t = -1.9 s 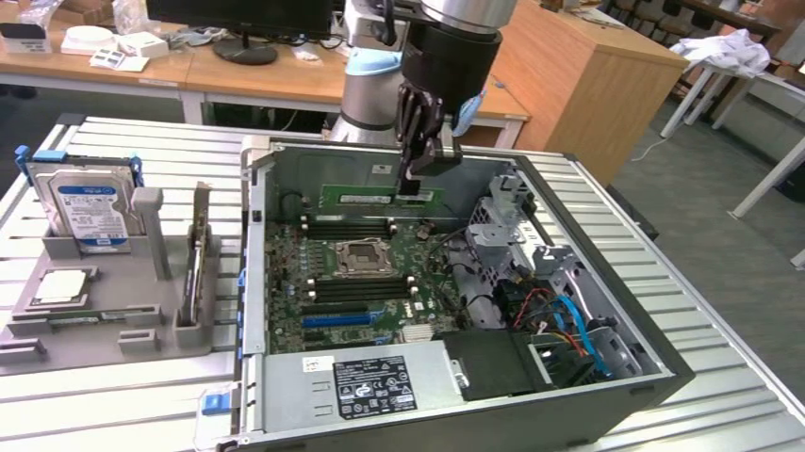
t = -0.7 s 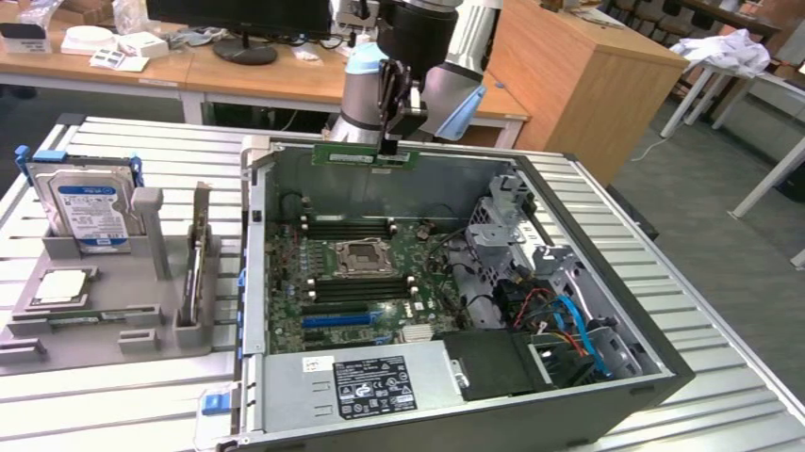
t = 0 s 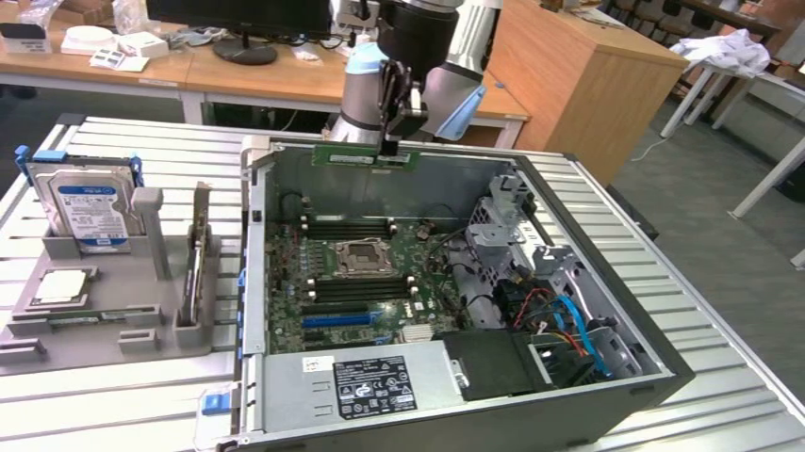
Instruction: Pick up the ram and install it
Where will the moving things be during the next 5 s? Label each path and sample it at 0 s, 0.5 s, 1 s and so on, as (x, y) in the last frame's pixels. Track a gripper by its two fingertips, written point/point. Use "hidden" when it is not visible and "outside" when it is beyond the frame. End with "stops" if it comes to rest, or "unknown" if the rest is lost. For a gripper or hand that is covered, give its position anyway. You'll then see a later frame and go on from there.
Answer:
green RAM stick: (365, 158) (365, 162) (366, 166) (369, 171) (371, 176) (371, 180) (373, 182) (373, 183) (373, 188) (372, 195) (370, 201)
gripper: (385, 152)/(385, 153) (386, 156)/(386, 156) (388, 160)/(388, 161) (389, 165)/(390, 166) (391, 170)/(391, 171) (392, 173)/(392, 174) (394, 177)/(394, 178) (394, 177)/(394, 178) (393, 181)/(393, 182) (392, 189)/(392, 189) (390, 194)/(391, 195)

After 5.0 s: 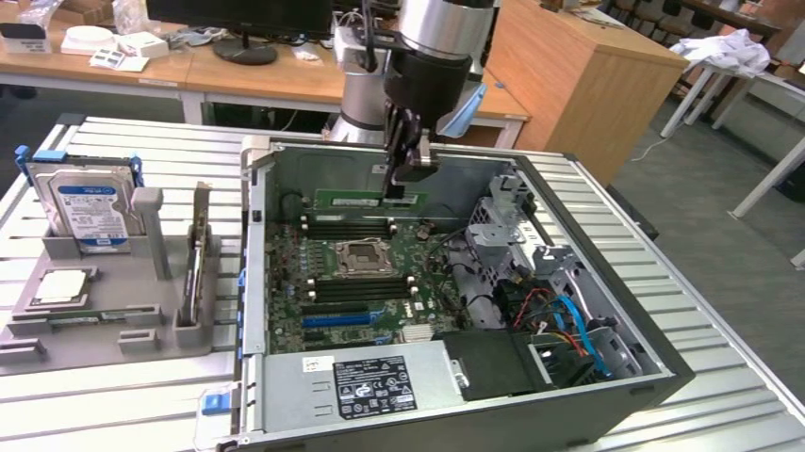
green RAM stick: (370, 201) (369, 206) (369, 210) (370, 210) (373, 210) (376, 210) (376, 211) (376, 213) (376, 215) (375, 218) (374, 222)
gripper: (390, 194)/(391, 195) (389, 199)/(390, 200) (388, 203)/(389, 204) (390, 204)/(390, 204) (395, 204)/(395, 205) (397, 204)/(397, 205) (397, 204)/(397, 205) (396, 206)/(397, 207) (396, 209)/(396, 210) (395, 212)/(395, 213) (394, 216)/(394, 216)

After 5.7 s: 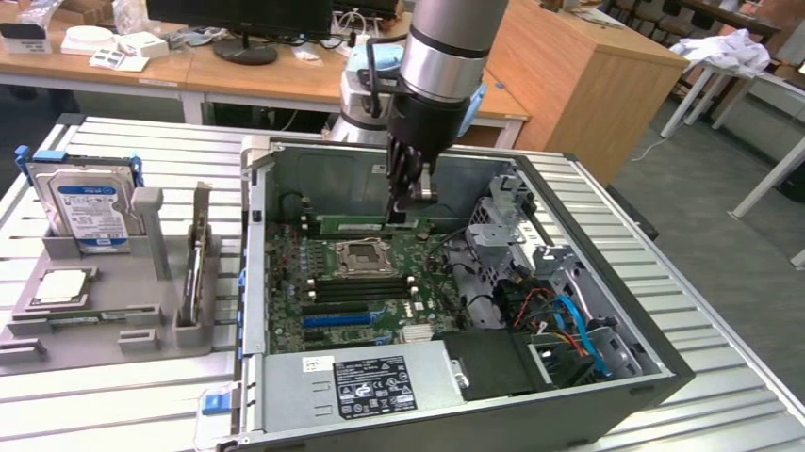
green RAM stick: (372, 226) (371, 229) (371, 232) (370, 235) (369, 238) (367, 241) (368, 242) (369, 244) stops
gripper: (393, 219)/(393, 220) (392, 222)/(392, 223) (391, 226)/(391, 226) (390, 229)/(391, 230) (389, 232)/(390, 233) (388, 236)/(389, 236) stops

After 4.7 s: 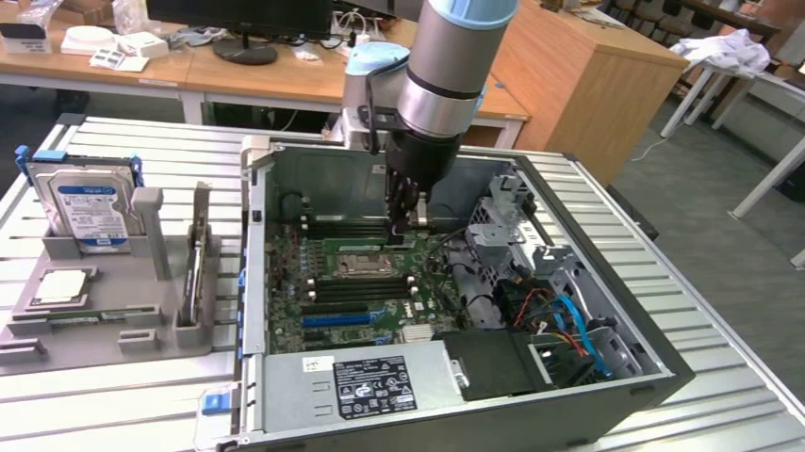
green RAM stick: (371, 247) (372, 250) (372, 252) (373, 257) (373, 260) (373, 263) stops
gripper: (391, 241)/(392, 242) (392, 242)/(392, 243) (393, 246)/(393, 247) (394, 251)/(394, 252) (395, 254)/(395, 255) stops

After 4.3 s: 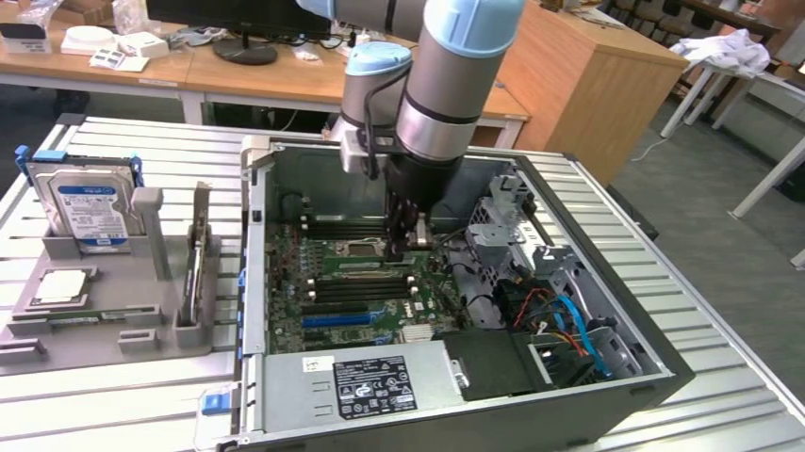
green RAM stick: (370, 265) (369, 266) (369, 268) (368, 270) (367, 271) (366, 273) (365, 275) (365, 278) stops
gripper: (391, 258)/(391, 259) (391, 257)/(391, 258) (390, 261)/(390, 261) (389, 265)/(389, 266) (389, 265)/(389, 266) (388, 267)/(389, 267) (388, 269)/(388, 270) stops

